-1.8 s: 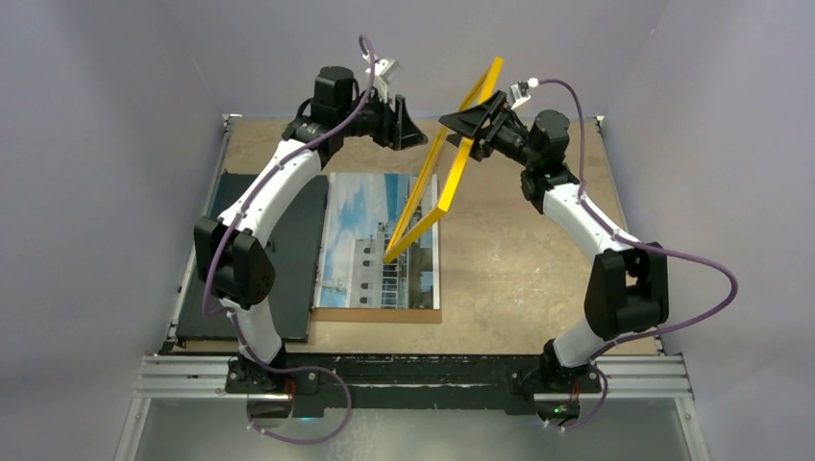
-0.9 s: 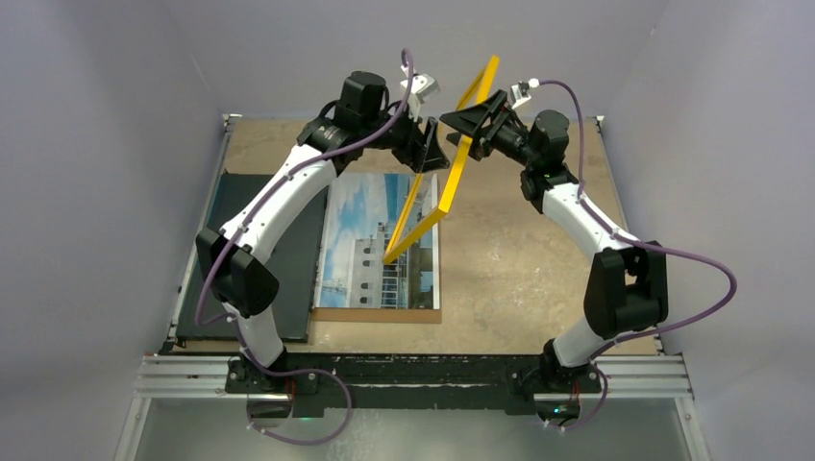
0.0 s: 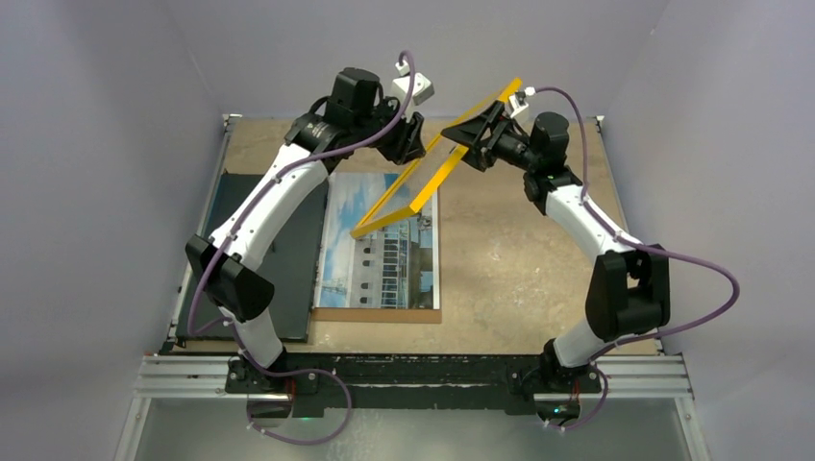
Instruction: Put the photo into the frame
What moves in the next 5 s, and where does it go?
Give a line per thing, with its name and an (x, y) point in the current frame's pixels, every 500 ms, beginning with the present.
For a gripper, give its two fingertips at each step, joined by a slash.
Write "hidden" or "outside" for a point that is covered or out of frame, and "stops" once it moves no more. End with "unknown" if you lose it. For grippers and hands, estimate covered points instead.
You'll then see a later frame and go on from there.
yellow wooden picture frame: (436, 163) (442, 166) (451, 154) (459, 148) (463, 157) (459, 167) (455, 176) (453, 177) (451, 174) (456, 172) (463, 171)
clear plastic sheet: (436, 163) (442, 166) (451, 154) (459, 148) (463, 157) (459, 167) (455, 176) (451, 177) (448, 175) (445, 176) (435, 182)
robot's left gripper: (417, 144)/(424, 152) (412, 154)/(424, 169) (428, 162)/(443, 177) (436, 154)/(450, 172) (388, 131)/(405, 142) (378, 230)/(389, 237) (394, 244)/(402, 252) (405, 241)/(416, 251) (406, 168)/(424, 180) (421, 151)/(438, 156) (417, 145)/(435, 151)
robot's right gripper: (444, 131)/(451, 148) (452, 148)/(457, 160) (457, 150)/(460, 157) (463, 140)/(466, 147) (465, 145)/(467, 151) (465, 161)/(467, 168) (463, 155)/(472, 169) (463, 142)/(469, 154) (463, 136)/(467, 147) (449, 137)/(453, 145) (442, 140)/(444, 145)

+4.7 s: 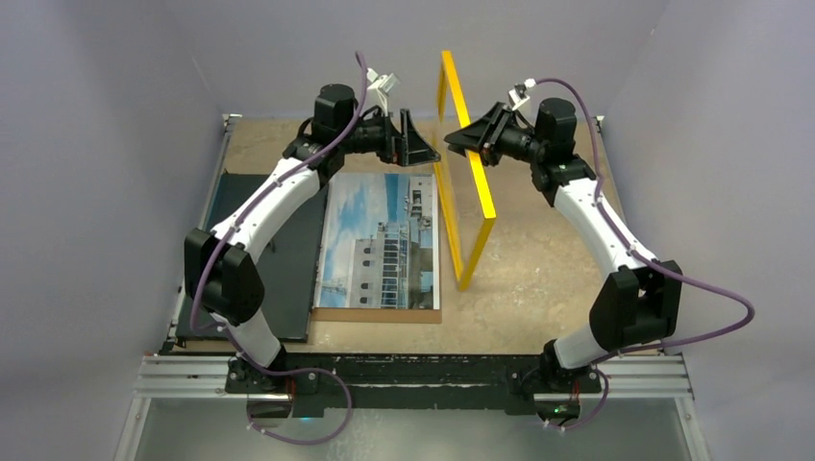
yellow wooden picture frame: (461, 171) (466, 171) (469, 172) (468, 173) (465, 174) (462, 176) (456, 176) (450, 176) (455, 178) (461, 178) (492, 170)
clear plastic sheet: (443, 177) (427, 187) (410, 193) (398, 193) (399, 193) (399, 194) (397, 195) (394, 196) (386, 187) (371, 188) (343, 204)
robot's left gripper: (421, 150)/(439, 156) (409, 168)/(427, 173) (394, 163)/(414, 173) (360, 166)/(388, 175) (366, 176)/(394, 171) (375, 178)/(403, 170) (392, 170)/(396, 169) (393, 166)/(394, 166) (381, 140)/(382, 140) (352, 132)/(353, 132) (324, 144)/(325, 144)
robot's right gripper: (447, 137)/(450, 143) (441, 140)/(443, 145) (440, 141)/(442, 146) (440, 144)/(442, 149) (440, 144)/(442, 148) (434, 145)/(436, 150) (425, 150)/(427, 154) (418, 152)/(421, 156) (422, 151)/(425, 155) (423, 149)/(426, 153) (468, 131)/(471, 138)

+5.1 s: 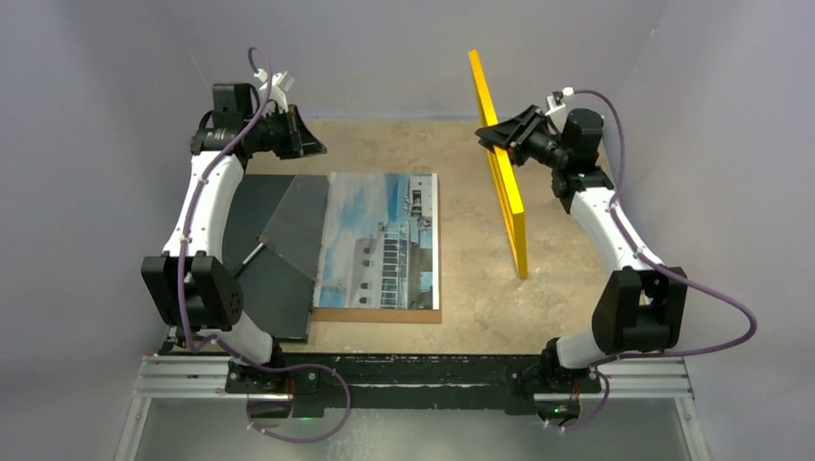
yellow wooden picture frame: (500, 168) (517, 149) (496, 157) (473, 176) (460, 184) (453, 184) (453, 178) (453, 178) (450, 179) (449, 162) (447, 92)
clear plastic sheet: (335, 209) (334, 209) (326, 221) (318, 230) (314, 235) stops
robot's left gripper: (324, 148)/(325, 148) (327, 147)/(328, 147) (313, 163)/(314, 163) (287, 174)/(290, 174) (270, 185)/(273, 185) (256, 189)/(268, 190) (267, 103)/(295, 129) (420, 131)/(407, 172) (421, 143)/(415, 156) (415, 146)/(413, 154) (404, 134)/(407, 143)
robot's right gripper: (479, 132)/(481, 139) (480, 131)/(483, 134) (463, 151)/(466, 153) (439, 174)/(442, 176) (423, 185)/(427, 187) (423, 185)/(427, 187) (423, 175)/(426, 176) (424, 180)/(427, 181) (421, 189)/(424, 190) (429, 153)/(456, 154) (568, 55)/(601, 81)

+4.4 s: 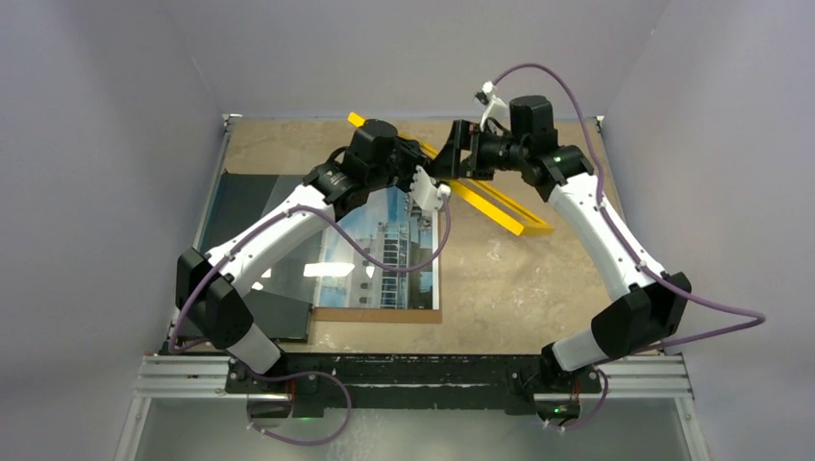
yellow wooden picture frame: (450, 176) (447, 106) (416, 59) (404, 99) (413, 109) (422, 117) (441, 136) (457, 164) (466, 192) (468, 210) (469, 222)
robot's left gripper: (418, 144)/(416, 153) (408, 145)/(409, 154) (358, 68)/(367, 74) (381, 96)/(388, 100) (388, 103)/(394, 106) (385, 106)/(391, 109) (375, 137)/(387, 140) (373, 172)/(401, 184) (366, 174)/(393, 192) (350, 186)/(373, 208) (329, 172)/(355, 195)
robot's right gripper: (425, 171)/(450, 172) (547, 62)/(580, 84) (589, 80)/(618, 107) (489, 121)/(514, 128) (447, 152)/(468, 164) (442, 156)/(451, 162) (481, 180)/(487, 182) (515, 200)/(522, 202) (519, 215)/(526, 217) (530, 225)/(537, 226) (517, 215)/(552, 218)

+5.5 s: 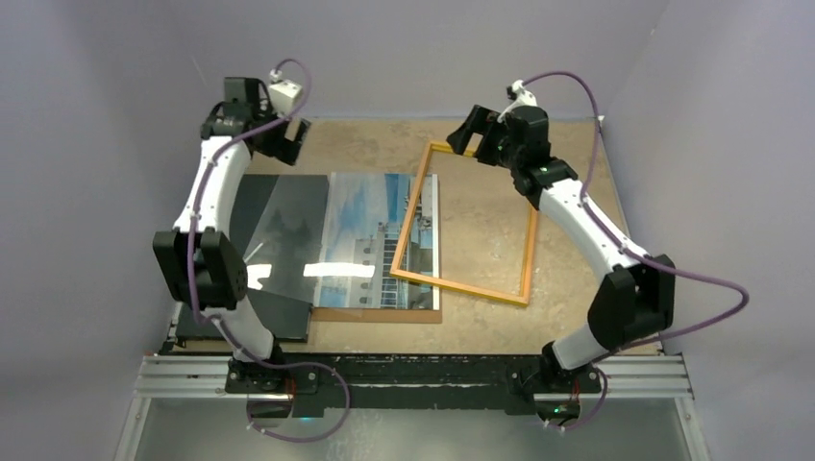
clear plastic sheet: (312, 239) (312, 239) (312, 239) (315, 239) (322, 237) (327, 236) (321, 227) (313, 223) (307, 218) (312, 215) (320, 214)
robot's left gripper: (263, 139)/(298, 156) (247, 188)/(275, 193) (261, 200)/(281, 204) (271, 207)/(281, 208) (282, 205)/(286, 205) (290, 203)/(292, 202) (286, 181)/(287, 181) (274, 165)/(275, 165) (269, 156)/(270, 156) (277, 149)/(278, 149) (300, 159)/(301, 159)
robot's right gripper: (448, 139)/(478, 147) (365, 204)/(392, 206) (367, 216)/(394, 219) (369, 223)/(396, 227) (366, 223)/(392, 228) (362, 223)/(388, 228) (362, 223)/(388, 228) (364, 218)/(386, 225) (350, 226)/(370, 234) (361, 198)/(374, 197) (381, 171)/(389, 144)

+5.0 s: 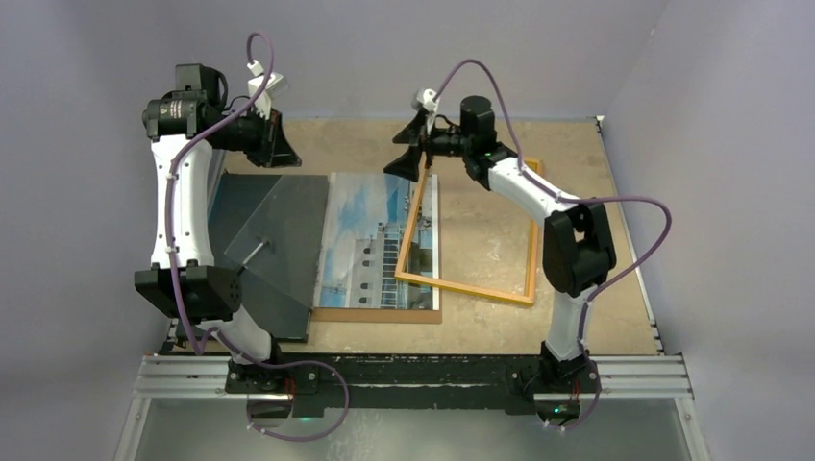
clear plastic sheet: (321, 214) (321, 213) (322, 210) (325, 203) (343, 186) (349, 169) (350, 166) (347, 178) (330, 200) stops
robot's left gripper: (301, 160)/(302, 160) (305, 163)/(306, 163) (308, 160)/(308, 160) (309, 155)/(309, 156) (300, 143)/(318, 160) (299, 126)/(319, 152) (314, 155)/(315, 158) (320, 168)/(320, 169) stops
robot's right gripper: (386, 167)/(394, 140) (396, 159)/(397, 130) (395, 157)/(390, 130) (397, 169)/(395, 166) (403, 161)/(403, 161) (416, 147)/(416, 147) (416, 137)/(416, 137) (423, 146)/(407, 125) (443, 21)/(466, 5) (464, 154)/(481, 154) (417, 204)/(425, 194)

